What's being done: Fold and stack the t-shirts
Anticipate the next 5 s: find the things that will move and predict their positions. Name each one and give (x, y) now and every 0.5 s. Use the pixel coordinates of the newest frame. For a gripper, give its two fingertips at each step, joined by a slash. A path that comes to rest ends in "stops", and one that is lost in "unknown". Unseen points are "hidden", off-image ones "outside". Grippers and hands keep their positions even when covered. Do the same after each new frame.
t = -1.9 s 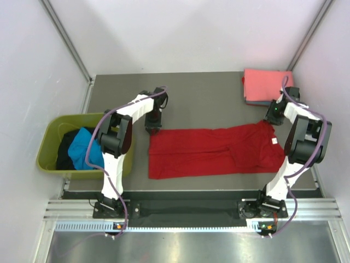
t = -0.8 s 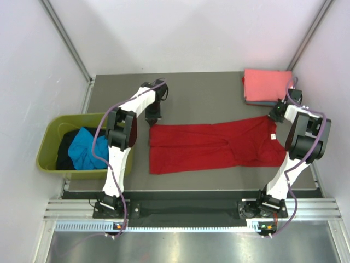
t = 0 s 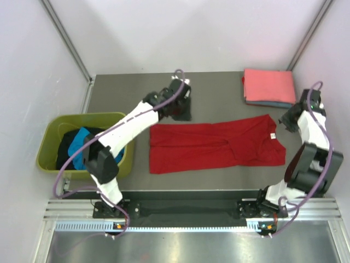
robot's left gripper: (186, 119)/(190, 119) (225, 151)/(229, 152) (237, 155)/(241, 155) (235, 156)/(241, 157) (238, 157)/(238, 157) (239, 156)/(239, 156) (240, 154)/(240, 154) (241, 154)/(241, 154) stops
robot's right gripper: (281, 124)/(286, 129) (270, 156)/(274, 161) (270, 157)/(274, 163) (270, 155)/(274, 161) (270, 154)/(274, 160) (271, 155)/(275, 160) (271, 156)/(274, 161) (271, 155)/(274, 159) (271, 158)/(271, 159) (277, 152)/(277, 152) (282, 151)/(282, 151)

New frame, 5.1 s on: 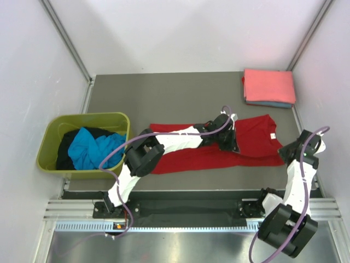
robot's left gripper: (239, 152)/(239, 152) (233, 157)/(233, 157) (232, 158)/(232, 158) (232, 158)/(232, 158) (231, 160)/(231, 160) (234, 153)/(234, 153) (229, 149)/(229, 149) (232, 139)/(232, 139) (229, 132)/(230, 131) (225, 130)/(226, 130) (184, 141)/(186, 141)
robot's right gripper: (281, 154)/(281, 154) (282, 159)/(282, 159) (284, 161)/(284, 161) (284, 164)/(284, 164) (279, 165)/(279, 165) (278, 152)/(278, 152) (274, 144)/(274, 144) (275, 142)/(275, 142) (276, 135)/(278, 138) (267, 137)/(268, 138) (266, 151)/(267, 152)

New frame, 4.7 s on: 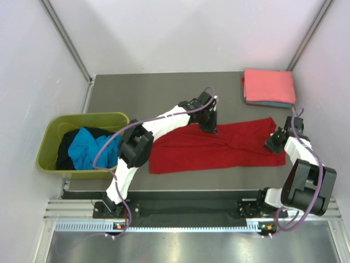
red t-shirt: (218, 146) (218, 146) (218, 146) (217, 147) (217, 147) (217, 147) (217, 147) (217, 147) (213, 146) (206, 145) (193, 139)
robot's left gripper: (215, 133)/(216, 133) (176, 143)/(178, 143) (155, 163)/(156, 163) (153, 165)/(154, 165) (159, 142)/(162, 142) (152, 132)/(157, 132) (151, 127)/(158, 128) (154, 129)/(154, 129) (153, 130)/(153, 130) (146, 140)/(146, 140) (142, 146)/(142, 146)
robot's right gripper: (265, 146)/(265, 147) (267, 141)/(269, 143) (262, 130)/(264, 132) (265, 123)/(271, 128) (265, 118)/(269, 122) (264, 115)/(269, 120) (262, 116)/(267, 121) (261, 117)/(267, 122) (262, 119)/(262, 120) (237, 107)/(238, 107) (208, 93)/(208, 93)

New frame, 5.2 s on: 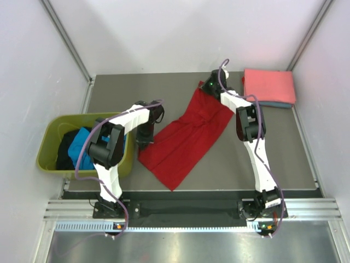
red t-shirt: (186, 136) (186, 132) (186, 130) (185, 130) (185, 130) (185, 130) (185, 130) (190, 130) (196, 128) (201, 128) (201, 128)
robot's left gripper: (142, 150)/(142, 150) (143, 154)/(143, 154) (142, 157)/(143, 157) (147, 129)/(152, 129) (180, 160)/(184, 163) (181, 177)/(185, 181) (182, 181)/(182, 181) (183, 182)/(183, 182) (201, 180)/(201, 180) (219, 177)/(222, 179) (184, 141)/(188, 142)
robot's right gripper: (199, 87)/(199, 88) (196, 81)/(196, 81) (196, 76)/(198, 77) (198, 69)/(207, 73) (222, 78)/(231, 83) (225, 95)/(233, 100) (226, 99)/(231, 103) (231, 97)/(231, 97) (230, 87)/(230, 87) (231, 81)/(237, 85) (235, 99)/(243, 104)

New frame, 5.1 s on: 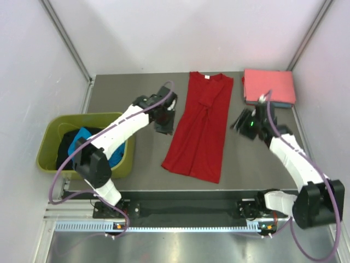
robot's left gripper: (169, 134)/(172, 135) (161, 148)/(165, 148) (160, 147)/(164, 148) (159, 150)/(163, 150) (163, 155)/(167, 155) (170, 163)/(173, 163) (174, 179)/(174, 179) (171, 166)/(172, 166) (167, 162)/(169, 162) (168, 169)/(170, 170) (168, 178)/(169, 178)
robot's right gripper: (231, 127)/(239, 132) (217, 171)/(224, 174) (217, 174)/(222, 176) (217, 179)/(220, 180) (226, 180)/(227, 180) (225, 176)/(229, 177) (199, 165)/(205, 166) (190, 170)/(196, 171) (194, 172)/(195, 172) (197, 170)/(197, 170) (193, 174)/(199, 175)

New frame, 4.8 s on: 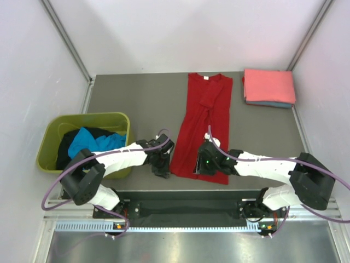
robot's left gripper: (167, 177)/(169, 177) (166, 174)/(167, 174) (166, 169)/(171, 169) (170, 175)/(170, 175) (167, 170)/(173, 170) (171, 172)/(173, 172) (178, 182)/(178, 182) (172, 158)/(173, 158) (164, 156)/(165, 156) (163, 159)/(164, 159) (164, 160)/(165, 160)
robot's right gripper: (194, 171)/(199, 172) (194, 175)/(195, 175) (199, 176)/(199, 176) (199, 177)/(201, 177) (205, 170)/(213, 171) (222, 176)/(230, 178) (225, 178)/(226, 178) (216, 168)/(222, 170) (196, 169)/(203, 169) (197, 170)/(198, 170) (199, 164)/(200, 164)

